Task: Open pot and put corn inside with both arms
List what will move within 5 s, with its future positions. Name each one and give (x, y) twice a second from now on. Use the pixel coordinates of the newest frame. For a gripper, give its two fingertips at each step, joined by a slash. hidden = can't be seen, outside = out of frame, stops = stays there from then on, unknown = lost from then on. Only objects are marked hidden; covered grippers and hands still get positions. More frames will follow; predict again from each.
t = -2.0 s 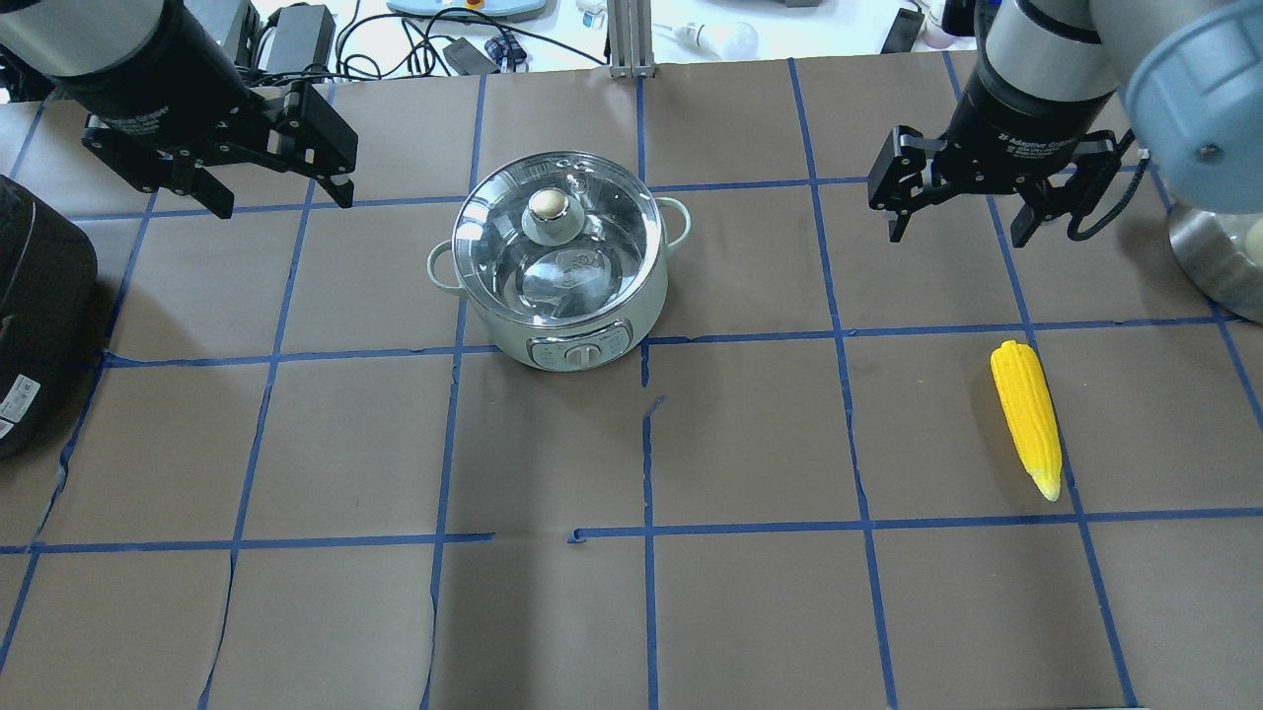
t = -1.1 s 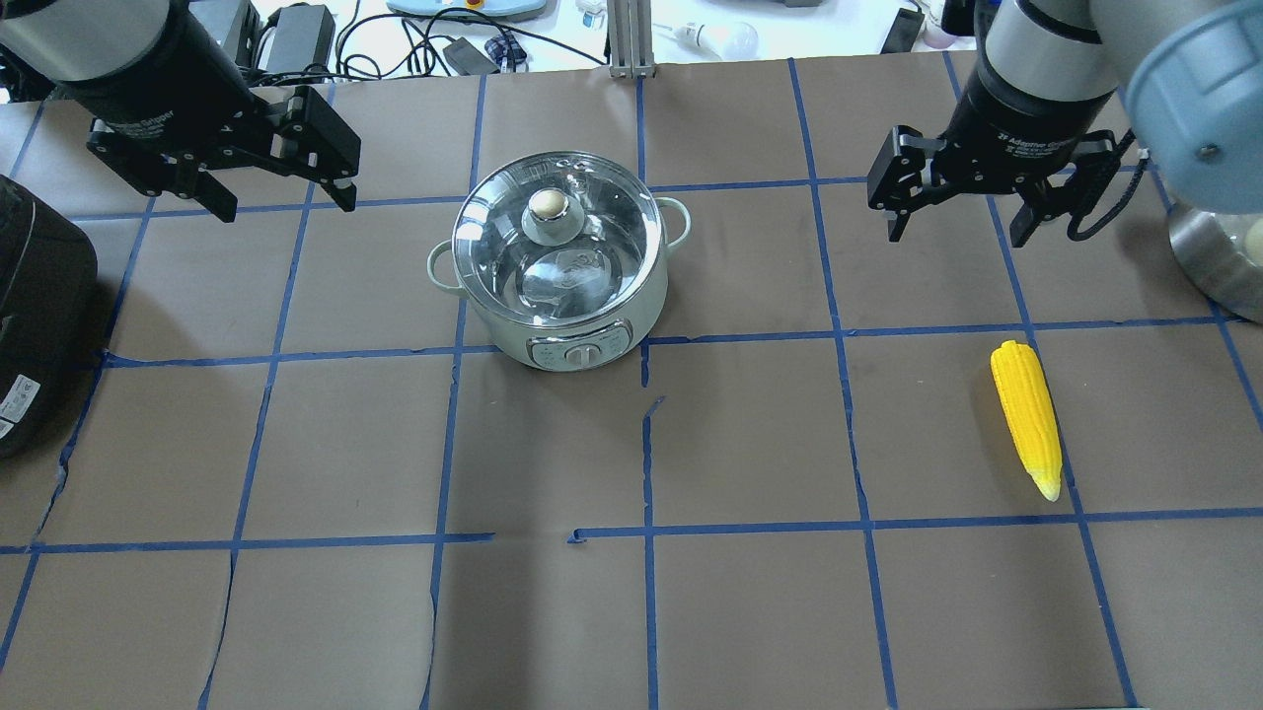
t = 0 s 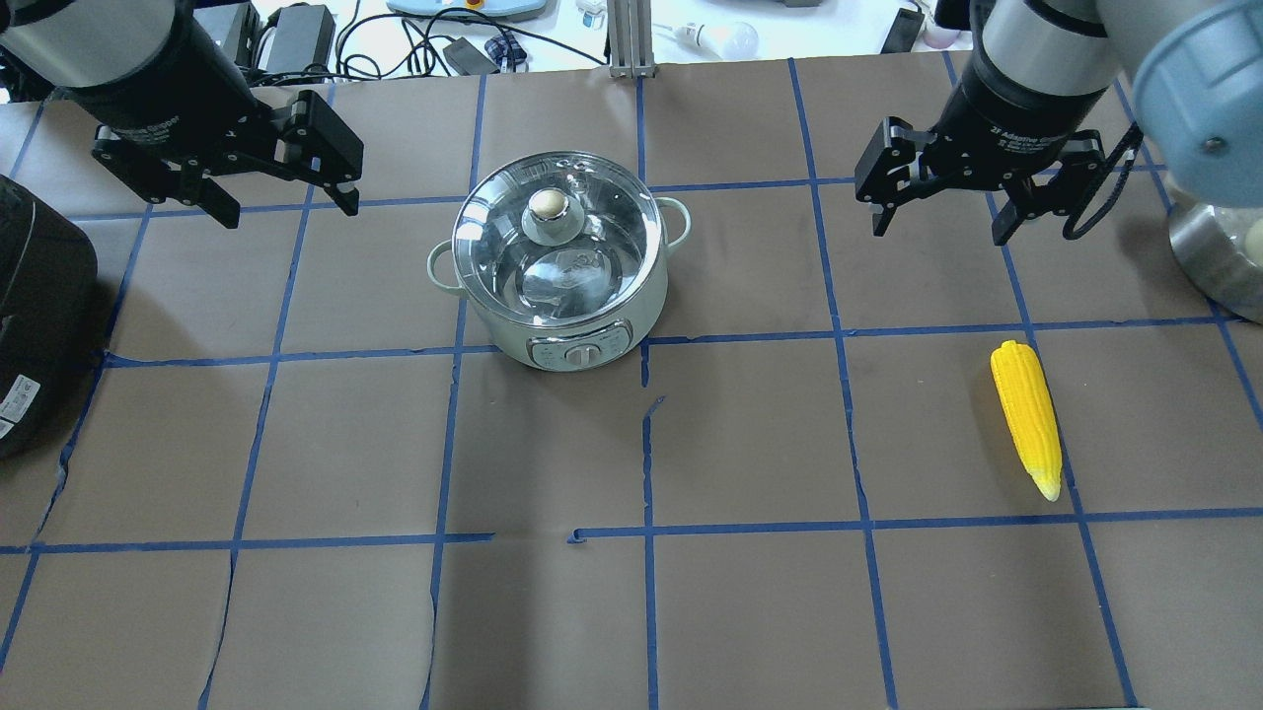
robot's left gripper: (243, 220)/(352, 206) (239, 221)/(348, 208) (240, 221)/(349, 209) (241, 223)/(350, 212) (243, 224)/(351, 213) (251, 218)/(358, 206) (390, 173)/(484, 158) (500, 198)/(577, 184) (516, 214)/(587, 201) (523, 221)/(582, 212) (529, 207)/(569, 200)
robot's right gripper: (882, 226)/(992, 235) (883, 226)/(993, 235) (883, 226)/(993, 234) (880, 203)/(989, 212) (881, 211)/(991, 220) (881, 216)/(991, 225) (890, 217)/(999, 226) (976, 234)/(1077, 246) (1023, 309)/(1110, 320) (994, 380)/(1072, 389) (1008, 405)/(1087, 408)

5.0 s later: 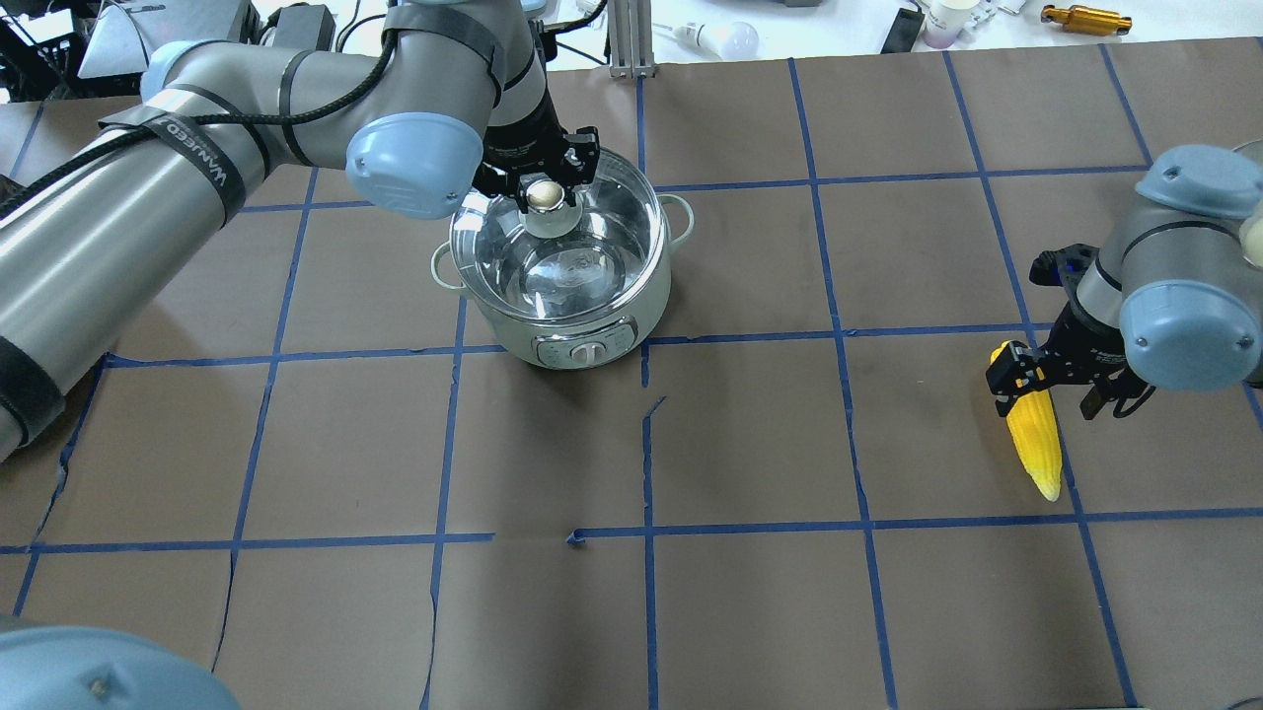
glass pot lid: (556, 233) (512, 218) (317, 220) (224, 277) (246, 311) (262, 338) stops
yellow corn cob: (1028, 416) (1029, 416) (1033, 393) (994, 322) (790, 236) (636, 217) (584, 223) (566, 239) (573, 253) stops
robot's left gripper: (528, 205)/(569, 199) (482, 182)/(525, 175) (260, 187)/(305, 179) (185, 255)/(224, 247) (214, 291)/(251, 283) (233, 320)/(269, 313) (223, 328)/(266, 319) (191, 316)/(263, 300) (175, 301)/(254, 281) (198, 260)/(295, 235) (277, 257)/(388, 235)
robot's right gripper: (1007, 406)/(1086, 409) (1000, 411)/(1073, 413) (1019, 403)/(1054, 404) (995, 304)/(1033, 305) (786, 201)/(815, 204) (629, 192)/(656, 194) (574, 202)/(600, 203) (558, 220)/(583, 220) (542, 235)/(604, 234) (574, 188)/(654, 190) (757, 175)/(847, 184)

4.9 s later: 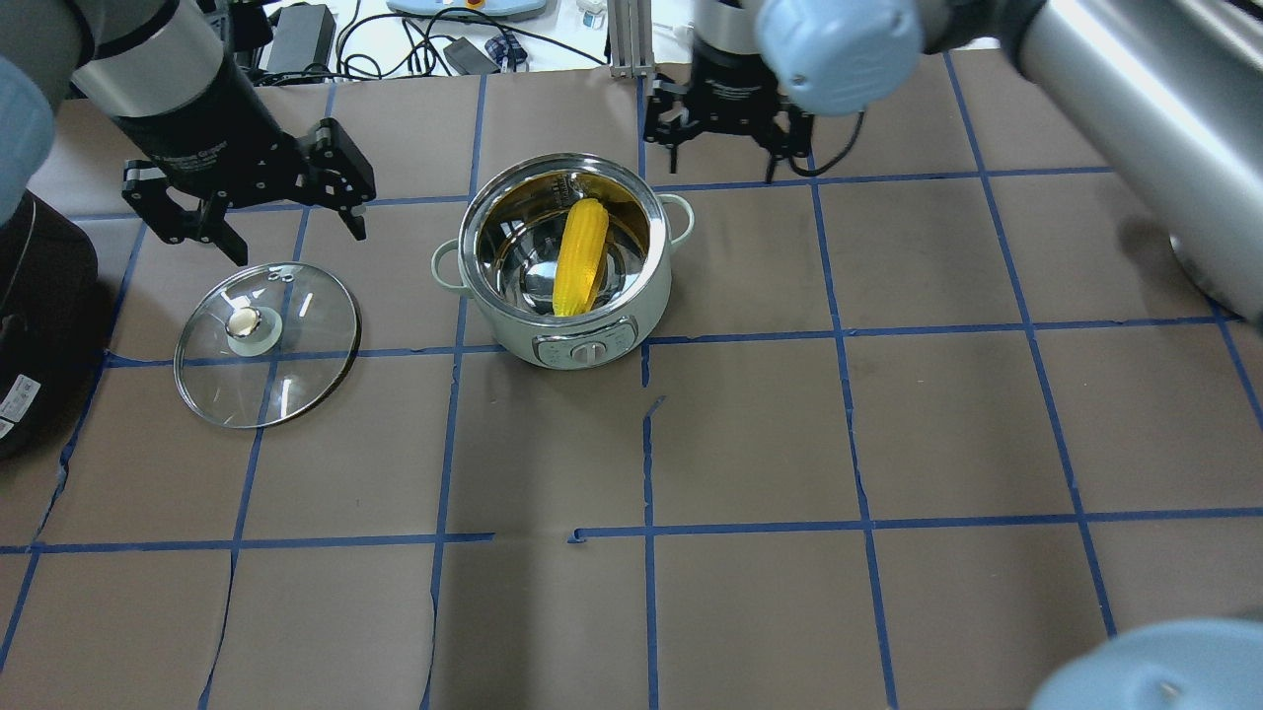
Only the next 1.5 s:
robot's left gripper: (263, 258)/(372, 234) (303, 232)/(413, 223) (269, 212)/(382, 201) (238, 210)/(352, 198)
robot's right gripper: (711, 169)/(799, 178) (878, 214)/(975, 216) (921, 244)/(1029, 248) (911, 241)/(1021, 244)

